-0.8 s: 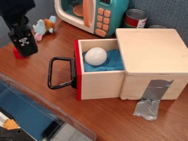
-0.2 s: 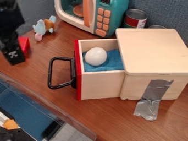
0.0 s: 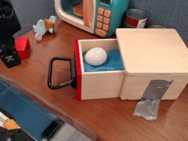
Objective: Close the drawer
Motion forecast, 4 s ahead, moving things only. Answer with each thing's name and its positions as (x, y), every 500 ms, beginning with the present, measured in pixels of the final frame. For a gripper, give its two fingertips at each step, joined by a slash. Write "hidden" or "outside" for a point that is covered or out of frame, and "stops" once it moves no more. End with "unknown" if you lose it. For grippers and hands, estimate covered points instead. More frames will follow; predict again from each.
wooden drawer with red front and black handle: (96, 70) (96, 70) (96, 70) (96, 70) (101, 70) (112, 69) (124, 68) (134, 67) (138, 67)
black robot gripper: (14, 66)/(15, 63) (21, 81)/(22, 78) (28, 87)/(29, 84) (36, 88)/(37, 85) (47, 86)/(47, 83) (60, 81)/(60, 78) (73, 76)/(74, 73) (84, 72)/(84, 69) (85, 69)/(85, 66)

